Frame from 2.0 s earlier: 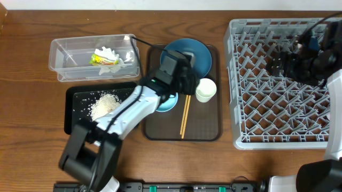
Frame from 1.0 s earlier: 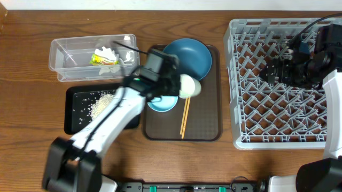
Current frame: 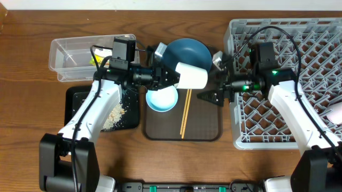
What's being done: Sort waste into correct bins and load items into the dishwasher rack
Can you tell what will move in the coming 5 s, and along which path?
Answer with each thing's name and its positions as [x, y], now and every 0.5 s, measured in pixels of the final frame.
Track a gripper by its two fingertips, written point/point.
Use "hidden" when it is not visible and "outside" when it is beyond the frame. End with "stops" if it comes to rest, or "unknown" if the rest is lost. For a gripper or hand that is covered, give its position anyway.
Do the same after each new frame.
white cup: [191, 76] [191, 77] [192, 78] [207, 79] [271, 82] [312, 87] [320, 95] [325, 99] stops
robot's left gripper: [184, 78]/[184, 78] [185, 80]/[185, 79] [184, 81]/[186, 78] [157, 88]/[167, 84] [130, 90]/[144, 87] [128, 90]/[142, 87] [128, 91]/[142, 88] [127, 91]/[143, 87] [125, 95]/[142, 91] [123, 97]/[140, 93] [123, 97]/[140, 93]
robot's right gripper: [197, 95]/[201, 79] [192, 92]/[191, 74] [192, 89]/[191, 75] [205, 86]/[212, 80] [272, 73]/[288, 74] [317, 90]/[334, 99] [327, 90]/outside [318, 89]/[340, 105] [308, 51]/[327, 64] [219, 42]/[240, 41] [203, 58]/[219, 57]

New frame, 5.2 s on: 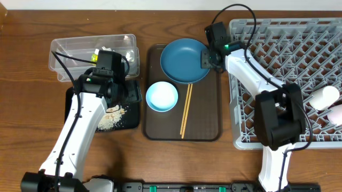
dark blue plate: [186, 61] [195, 48] [204, 36] [261, 18] [328, 17] hidden hidden hidden hidden [315, 60] [315, 60]
robot's left gripper: [123, 97]/[140, 93] [123, 97]/[140, 93] [123, 97]/[140, 93] [123, 97]/[140, 93] [123, 97]/[140, 93] [123, 97]/[140, 93] [123, 97]/[140, 93] [123, 97]/[140, 93] [123, 97]/[140, 93] [123, 97]/[140, 93] [116, 103]/[133, 98]
robot's right gripper: [205, 61]/[217, 61] [209, 62]/[209, 62] [227, 36]/[227, 36] [316, 3]/[316, 3] outside outside outside outside outside [278, 29]/[304, 24] [210, 53]/[230, 46]

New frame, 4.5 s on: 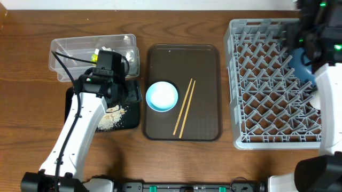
light blue bowl: [162, 97] [162, 97] [162, 97] [168, 92] [199, 63] [265, 22] [304, 30] [299, 46] [292, 51] [284, 58] [273, 66]
robot's left gripper: [123, 97]/[140, 93] [116, 103]/[133, 98] [94, 112]/[111, 103] stops
robot's right gripper: [278, 29]/[304, 24] [210, 53]/[230, 46] [176, 85]/[188, 81] [178, 95]/[178, 95] [218, 51]/[218, 51] [302, 15]/[302, 15] [318, 31]/[318, 31] [309, 44]/[309, 44] [297, 55]/[297, 55] [285, 61]/[292, 60] [239, 52]/[264, 52]

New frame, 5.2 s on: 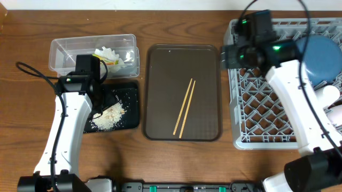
wooden chopstick: [188, 109] [188, 109] [188, 109] [188, 109] [198, 110] [212, 94] [239, 84] [245, 89] hidden hidden hidden
robot's right gripper: [219, 59]/[242, 57] [187, 87]/[207, 86] [182, 103]/[201, 104] [187, 107]/[204, 108] [199, 108]/[199, 108] [212, 97]/[212, 97] [243, 76]/[243, 76] [245, 87]/[245, 87] [241, 85]/[249, 85] [207, 69]/[218, 67] [179, 98]/[191, 96]

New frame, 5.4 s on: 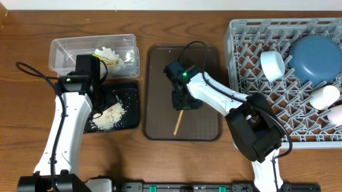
wooden chopstick: [183, 107] [195, 102] [213, 93] [244, 76] [240, 93] [240, 100] stops
robot's left gripper: [93, 112]/[110, 102] [93, 112]/[110, 102] [93, 112]/[110, 102] [93, 112]/[110, 102] [93, 112]/[110, 102] [94, 111]/[110, 101] [128, 93]/[146, 92] [121, 112]/[139, 112] [109, 120]/[129, 120] [103, 124]/[124, 124] [103, 124]/[124, 124]
robot's right gripper: [182, 108]/[190, 107] [194, 107]/[194, 107] [211, 87]/[211, 87] [248, 76]/[248, 76] [239, 89]/[241, 89] [239, 90]/[243, 90] [231, 63]/[251, 64] [242, 80]/[263, 83] [242, 90]/[270, 91] [252, 116]/[282, 117] [251, 124]/[282, 125]

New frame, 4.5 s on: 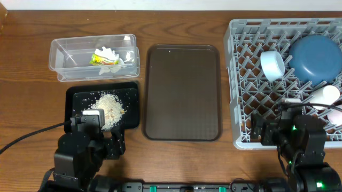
robot's left gripper: [103, 124]/[124, 124] [103, 124]/[124, 124] [103, 124]/[124, 124] [103, 124]/[124, 125] [103, 124]/[124, 125] [103, 124]/[124, 125] [103, 124]/[124, 125] [100, 126]/[121, 125] [98, 120]/[117, 118] [101, 107]/[121, 107] [105, 109]/[124, 110]
robot's right gripper: [252, 116]/[282, 117] [251, 124]/[282, 125] [256, 124]/[287, 125] [253, 110]/[284, 109] [249, 109]/[278, 108] stops

